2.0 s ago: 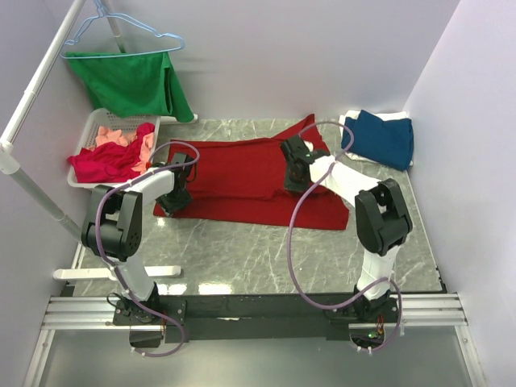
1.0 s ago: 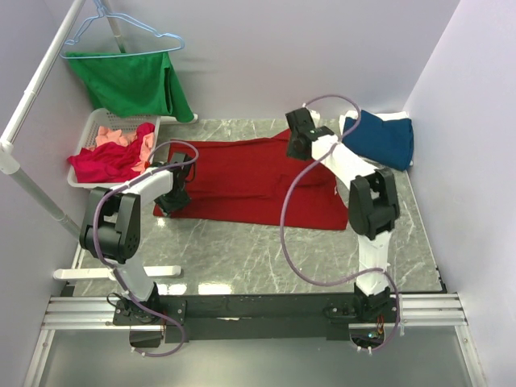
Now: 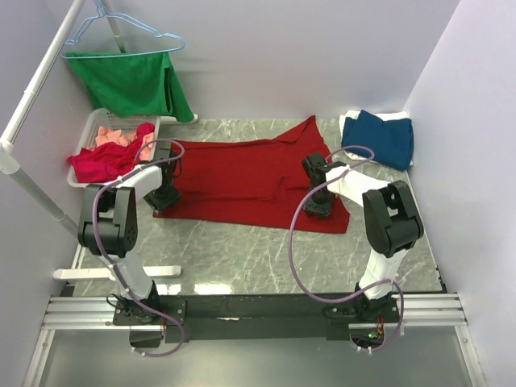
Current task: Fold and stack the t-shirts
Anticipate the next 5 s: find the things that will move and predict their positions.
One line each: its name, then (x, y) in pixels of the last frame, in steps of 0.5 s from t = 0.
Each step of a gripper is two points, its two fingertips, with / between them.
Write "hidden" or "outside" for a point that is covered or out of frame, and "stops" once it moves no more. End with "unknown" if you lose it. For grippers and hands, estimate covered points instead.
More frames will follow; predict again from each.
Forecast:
dark red t-shirt: (256, 181) (263, 197) (268, 205) (268, 205) (267, 206) (266, 211) stops
robot's left gripper: (161, 215)/(171, 208) (151, 239)/(162, 232) (157, 252)/(168, 246) (161, 228)/(172, 221) (164, 239)/(174, 232) (160, 254)/(170, 247) (163, 208)/(172, 201) (179, 188)/(187, 183) (175, 180)/(184, 175) (175, 178)/(183, 174) (177, 175)/(179, 174)
robot's right gripper: (311, 217)/(318, 219) (323, 236)/(330, 238) (327, 246)/(333, 248) (326, 246)/(333, 248) (326, 246)/(332, 248) (327, 247)/(332, 249) (337, 245)/(342, 247) (333, 228)/(338, 230) (328, 227)/(334, 229) stops

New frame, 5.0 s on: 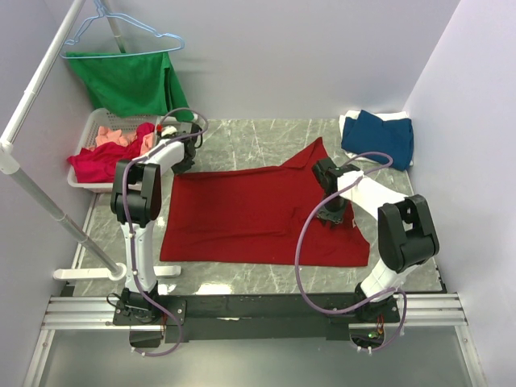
robot's left gripper: (177, 175)/(179, 174) (176, 170)/(176, 170) (175, 169)/(175, 169) (176, 153)/(177, 153) (176, 157)/(178, 156) (177, 158)/(177, 158) (177, 160)/(177, 160) (178, 171)/(178, 171) (181, 172)/(181, 172) stops
robot's right gripper: (327, 226)/(331, 227) (326, 224)/(329, 226) (324, 218)/(327, 220) (315, 192)/(319, 193) (313, 186)/(317, 188) (314, 187)/(317, 188) (314, 178)/(318, 179) (312, 150)/(317, 154) (313, 134)/(320, 139) (317, 134)/(324, 141) (315, 137)/(319, 140)

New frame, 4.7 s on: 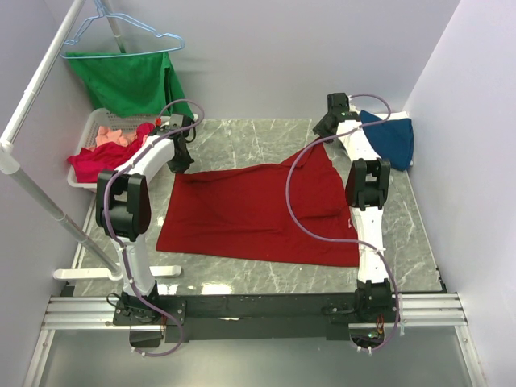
dark red t-shirt: (263, 210) (263, 210) (263, 210) (263, 210) (264, 209) (263, 211) (262, 215) (261, 221) (260, 224) stops
robot's left gripper: (183, 173)/(183, 173) (183, 173)/(183, 173) (183, 172)/(183, 172) (182, 168)/(182, 168) (180, 163)/(180, 163) (173, 162)/(173, 162) (168, 167)/(168, 167) (164, 177)/(164, 177) (163, 190)/(163, 190) (164, 193)/(164, 193) (166, 205)/(171, 202)
robot's right gripper: (315, 135)/(320, 139) (315, 138)/(319, 141) (314, 144)/(314, 144) (317, 146)/(317, 146) (336, 125)/(336, 125) (339, 158)/(339, 158) (342, 167)/(342, 167) (341, 190)/(341, 190) (340, 213)/(340, 213) (342, 232)/(342, 232) (341, 236)/(344, 239)

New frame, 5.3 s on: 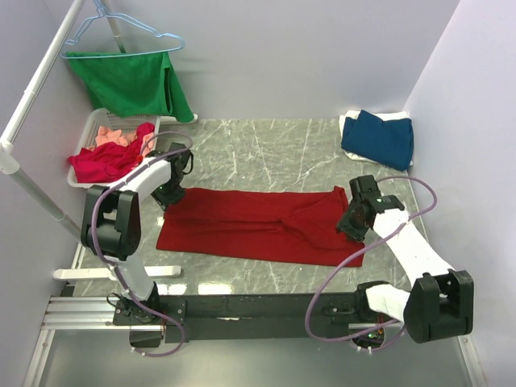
robot's left gripper: (165, 212)/(174, 206) (183, 206)/(191, 201) (185, 206)/(193, 201) (185, 205)/(193, 201) (186, 207)/(195, 202) (187, 207)/(195, 202) (187, 208)/(196, 204) (187, 209)/(196, 204) (188, 208)/(197, 203) (187, 204)/(196, 200) (187, 198)/(196, 194)
robot's right gripper: (338, 233)/(345, 238) (305, 236)/(309, 236) (299, 234)/(302, 234) (298, 235)/(300, 235) (298, 236)/(301, 236) (302, 234)/(305, 234) (306, 232)/(306, 232) (303, 227)/(303, 227) (296, 244)/(296, 244) (298, 230)/(309, 231) (312, 223)/(326, 228)

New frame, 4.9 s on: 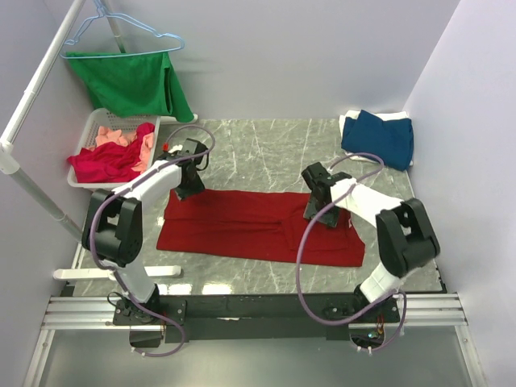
dark red t-shirt: (260, 226) (254, 215) (246, 195) (245, 191) (245, 191) (245, 191) (244, 191) (233, 186) stops
robot's left gripper: (187, 199)/(196, 195) (184, 198)/(194, 194) (188, 198)/(198, 195) (216, 185)/(226, 183) (255, 179)/(264, 180) (271, 158)/(282, 161) (266, 167)/(279, 170) (247, 160)/(262, 160) (237, 140)/(256, 140) (194, 126)/(214, 122) (184, 146)/(204, 141)
robot's right gripper: (312, 223)/(326, 227) (301, 205)/(314, 209) (291, 169)/(302, 173) (291, 153)/(301, 158) (308, 139)/(320, 145) (316, 167)/(328, 173) (316, 168)/(328, 173) (315, 185)/(327, 190) (287, 193)/(300, 194) (216, 222)/(228, 217) (202, 246)/(211, 238)

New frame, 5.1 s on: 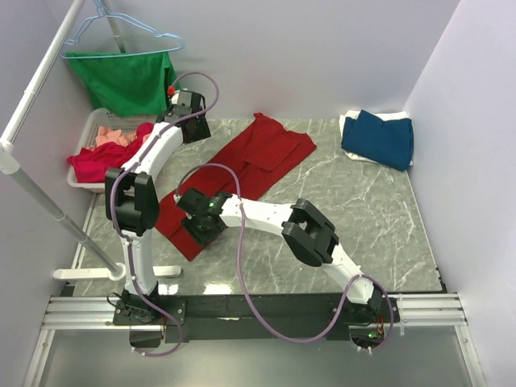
dark red t-shirt: (231, 185) (234, 189) (243, 200) (255, 215) (256, 216) (255, 215) (252, 209) (245, 197) stops
robot's left gripper: (184, 144)/(203, 139) (185, 144)/(205, 138) (188, 142)/(207, 136) (201, 149)/(220, 144) (234, 156)/(254, 154) (249, 172)/(268, 172) (240, 165)/(259, 161) (223, 151)/(242, 146) (218, 147)/(239, 144) (201, 224)/(223, 218) (203, 256)/(224, 247)
robot's right gripper: (202, 246)/(212, 238) (213, 249)/(222, 242) (247, 266)/(256, 259) (282, 286)/(292, 279) (273, 263)/(286, 258) (280, 243)/(296, 240) (290, 232)/(307, 231) (291, 228)/(307, 227) (284, 224)/(299, 224) (283, 247)/(296, 247) (279, 262)/(290, 261)

